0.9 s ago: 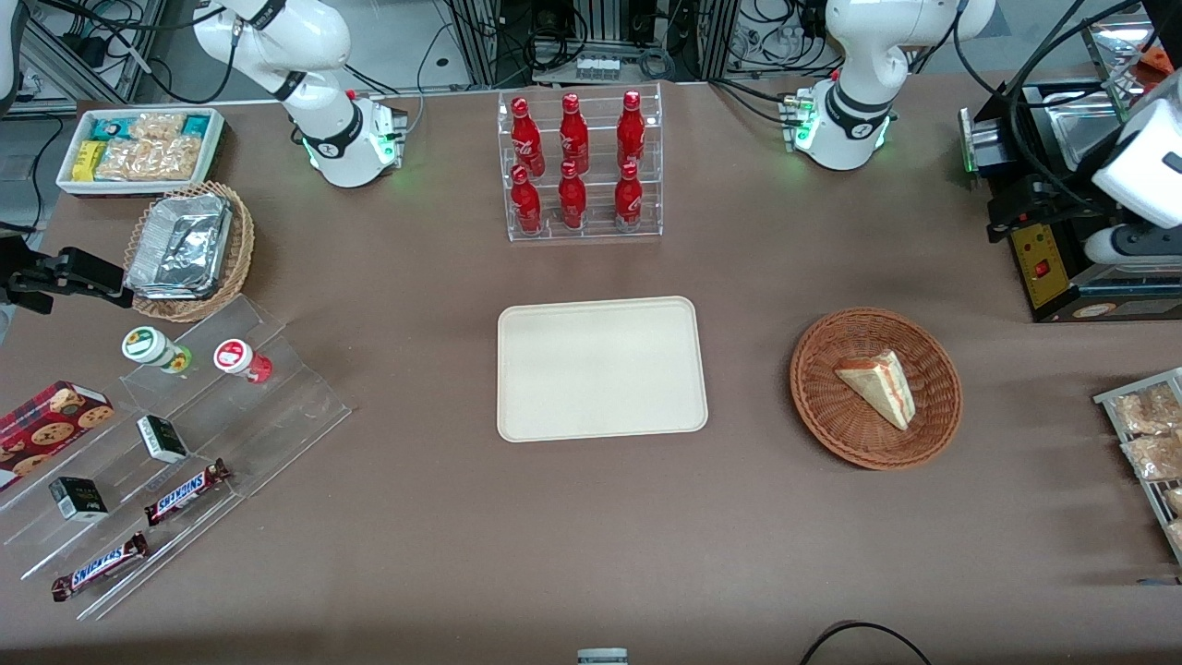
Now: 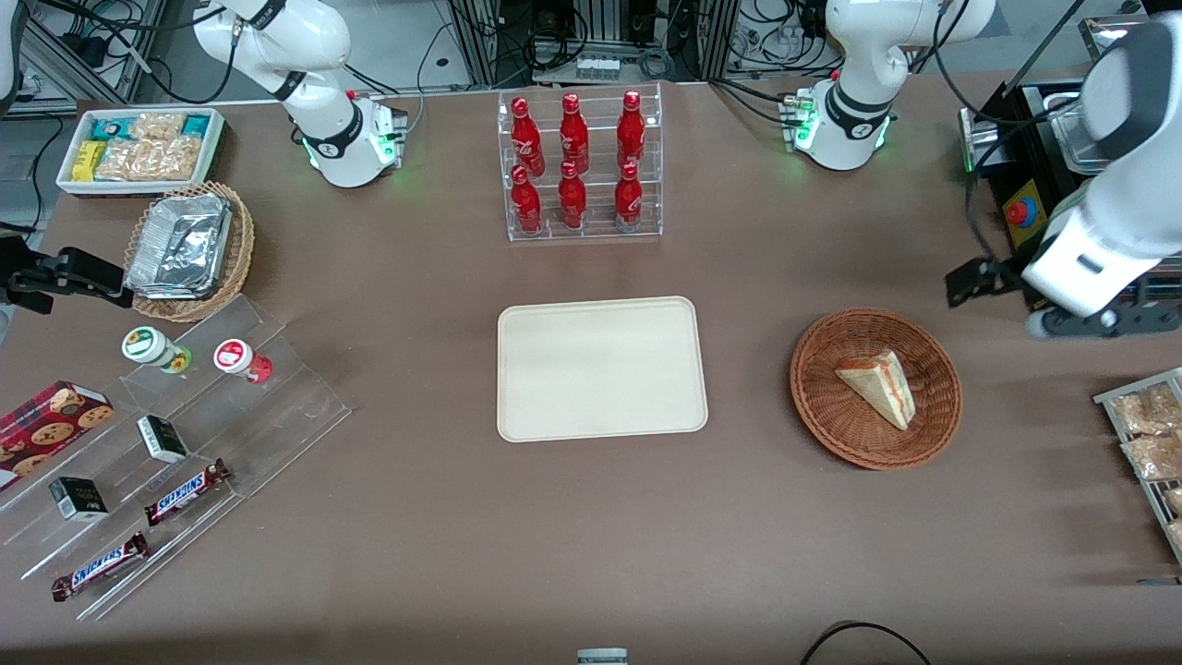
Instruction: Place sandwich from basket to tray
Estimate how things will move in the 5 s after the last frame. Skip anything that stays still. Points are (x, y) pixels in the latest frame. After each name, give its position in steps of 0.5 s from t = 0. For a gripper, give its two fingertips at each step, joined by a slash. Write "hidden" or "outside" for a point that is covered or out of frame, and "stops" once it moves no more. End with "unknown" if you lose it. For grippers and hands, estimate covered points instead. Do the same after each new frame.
triangular sandwich: (879, 386) (879, 386) (879, 386) (879, 386) (879, 386) (879, 386) (879, 386) (883, 386) (885, 376) (822, 373) (749, 370)
gripper: (953, 301)/(1023, 297) (911, 348)/(968, 332) (886, 362)/(929, 335) (877, 377)/(915, 346) (870, 385)/(907, 355) (867, 391)/(903, 361) (870, 387)/(894, 367) (877, 380)/(887, 372) (900, 363)/(907, 358) (846, 349)/(855, 345) (741, 339)/(750, 337)

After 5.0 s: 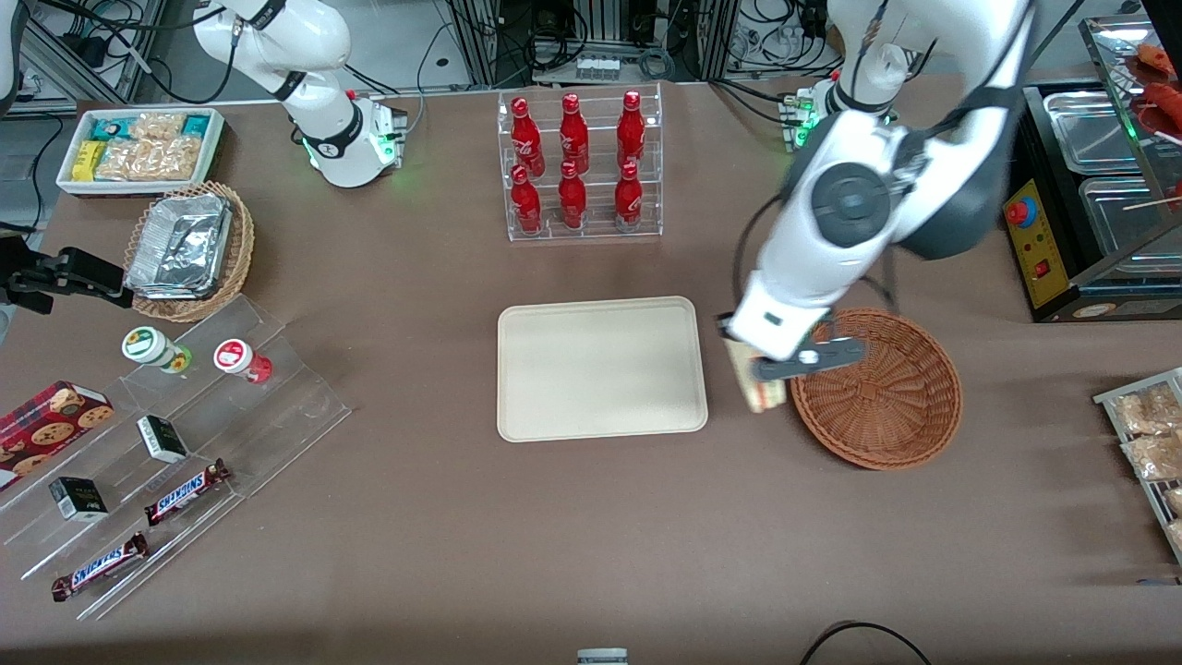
triangular sandwich: (755, 369) (667, 371) (611, 374) (600, 377) (593, 369) stops
gripper: (749, 339)/(758, 337) (651, 347)/(660, 346) (600, 349)/(608, 349) (595, 358)/(602, 358) (588, 351)/(596, 351) (584, 347)/(595, 347) (569, 347)/(616, 347) (601, 353)/(659, 347) (724, 316)/(790, 302) (818, 292)/(889, 279) (916, 266)/(992, 257)

